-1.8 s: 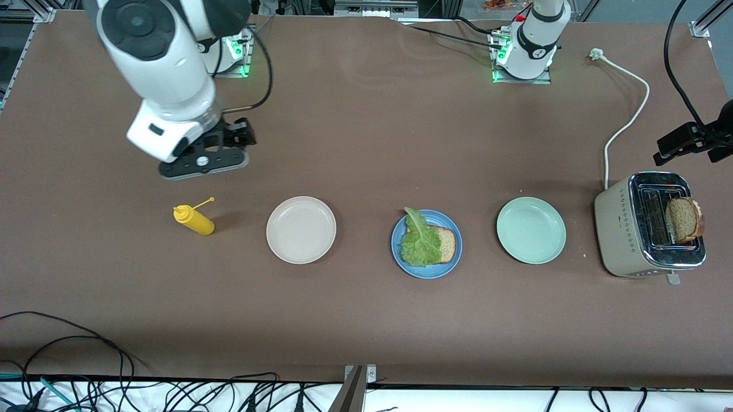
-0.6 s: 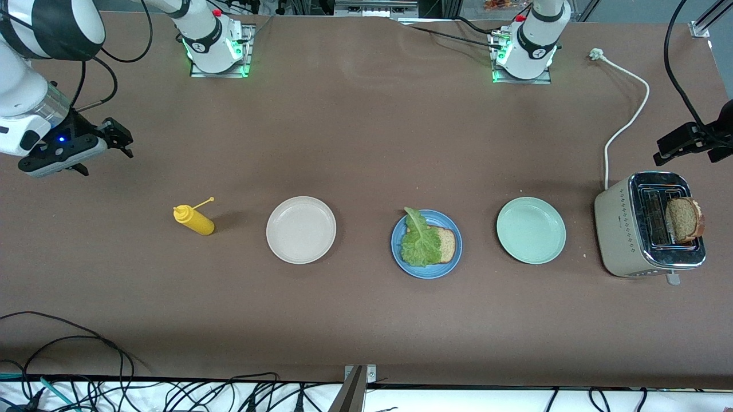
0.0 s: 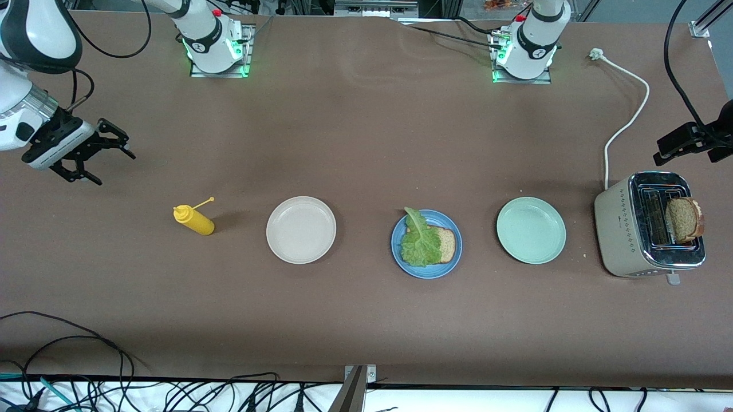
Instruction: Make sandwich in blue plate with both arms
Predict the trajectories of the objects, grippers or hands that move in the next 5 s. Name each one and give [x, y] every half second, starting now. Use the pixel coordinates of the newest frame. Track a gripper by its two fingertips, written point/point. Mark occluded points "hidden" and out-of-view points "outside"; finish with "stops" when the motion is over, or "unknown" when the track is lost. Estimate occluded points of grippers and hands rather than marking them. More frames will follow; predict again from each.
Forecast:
yellow mustard bottle: [195, 220] [195, 220] [195, 220] [195, 220] [195, 220] [195, 220] [195, 220] [195, 220] [196, 218] [194, 218] [174, 225]
robot's right gripper: [100, 182]/[131, 158] [126, 194]/[151, 167] [146, 202]/[166, 176] [151, 218]/[170, 190] [156, 228]/[173, 199] [162, 226]/[179, 198] [176, 227]/[193, 199] [189, 228]/[204, 201] [193, 228]/[205, 208] [198, 224]/[201, 219] [179, 229]/[180, 227]

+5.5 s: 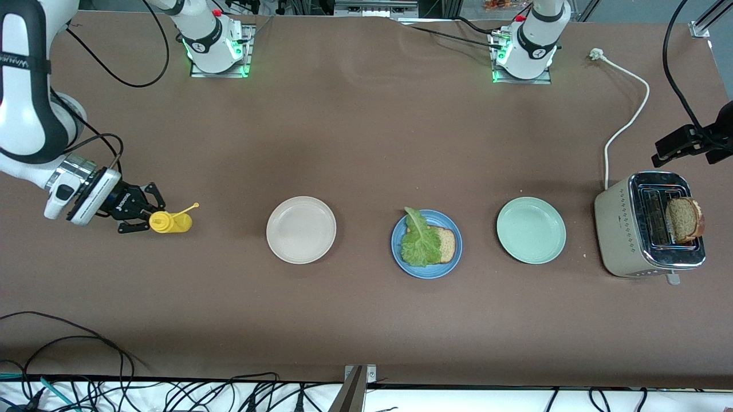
yellow mustard bottle: [171, 222] [196, 215] [221, 209] [247, 198] [282, 195] [315, 200] [347, 202] [358, 211] [359, 218] [358, 222] [354, 215]
robot's right gripper: [175, 226]/[176, 224] [199, 218]/[200, 217] [219, 213]/[221, 211] [239, 199]/[241, 197] [274, 196]/[276, 194] [303, 201]/[304, 199] [343, 207]/[345, 206] [357, 216]/[358, 215] [358, 223]/[358, 222] stops

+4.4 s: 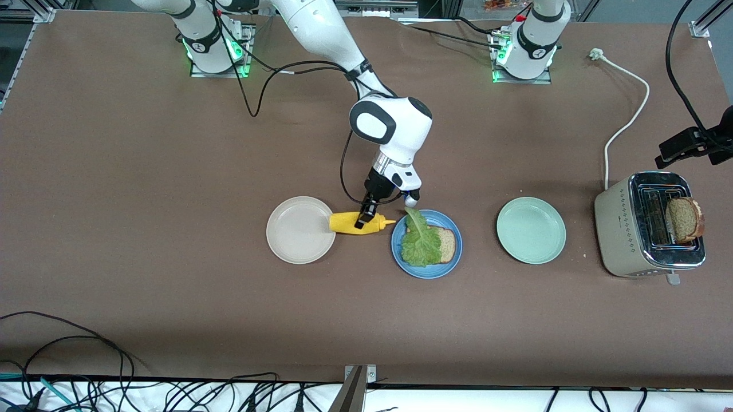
yellow mustard bottle: [359, 223] [355, 216] [326, 202] [257, 188] [186, 182] [151, 187] [150, 191] [173, 201] [177, 203] stops
robot's left gripper: [659, 163]/[709, 160] [661, 163]/[711, 160] [674, 167]/[723, 161] [673, 167]/[722, 162] [673, 167]/[721, 162] [673, 167]/[721, 162] [676, 168]/[724, 161] [654, 167]/[703, 164] [688, 168]/outside [668, 196]/[712, 192] [670, 205]/[712, 203]
robot's right gripper: [357, 227]/[357, 226] [354, 226]/[354, 225] [335, 204]/[336, 203] [248, 190]/[249, 188] [178, 182]/[180, 181] [143, 190]/[145, 188] [154, 195]/[155, 193] [179, 203]/[179, 202] [182, 205]/[182, 203] stops

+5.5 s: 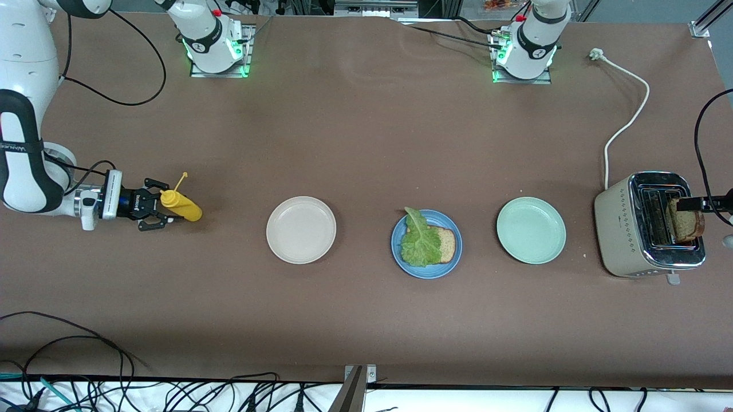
brown bread slice: [684, 220] [683, 220] [684, 221] [699, 211] [717, 198] [701, 198] [637, 199] [572, 201] [510, 205] [450, 213] [413, 222]
robot's left gripper: [680, 206]/[721, 206] [683, 209]/[701, 210] [690, 210]/[695, 211] [716, 197]/[720, 198] outside [732, 179]/outside [682, 190]/[686, 191] [604, 189]/[607, 190] [523, 188]/[525, 189] [453, 198]/[455, 199] [428, 211]/[430, 211]
robot's right gripper: [183, 216]/[185, 198] [163, 228]/[168, 197] [116, 228]/[121, 194] [74, 207]/[88, 170] [64, 170]/[97, 141] [81, 152]/[127, 140] [112, 164]/[157, 157] [90, 152]/[137, 149] [61, 134]/[109, 134] [60, 122]/[107, 122] [82, 131]/[127, 130]

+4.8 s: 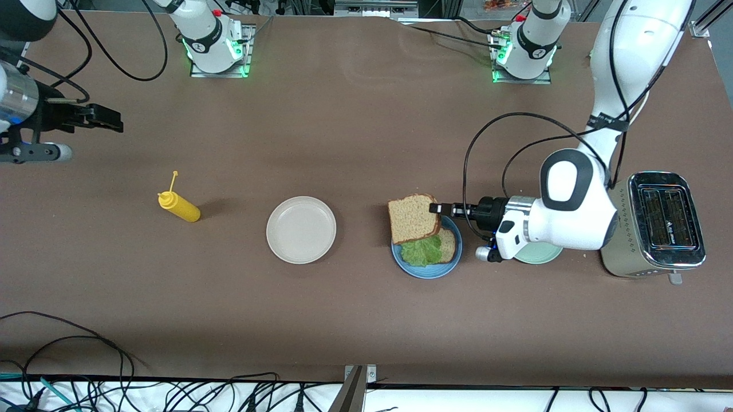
brown bread slice: [413, 219] [415, 227] [420, 231] [421, 235] stops
robot's left gripper: [431, 206]/[433, 206] [432, 216]/[434, 216] [438, 221]/[439, 221] [439, 226]/[440, 227] [450, 231]/[459, 236] [461, 236]/[470, 241] [497, 238]/[517, 252] [509, 228]/[538, 245] [556, 206]/[591, 226] [611, 161]/[654, 184] [610, 131]/[664, 140]
robot's right gripper: [74, 128]/[119, 127] [83, 131]/[128, 130] [84, 135]/[128, 133] [84, 135]/[128, 134] [88, 135]/[132, 133] [89, 136]/[133, 134] [85, 135]/[130, 137] [93, 133]/[136, 136] stops

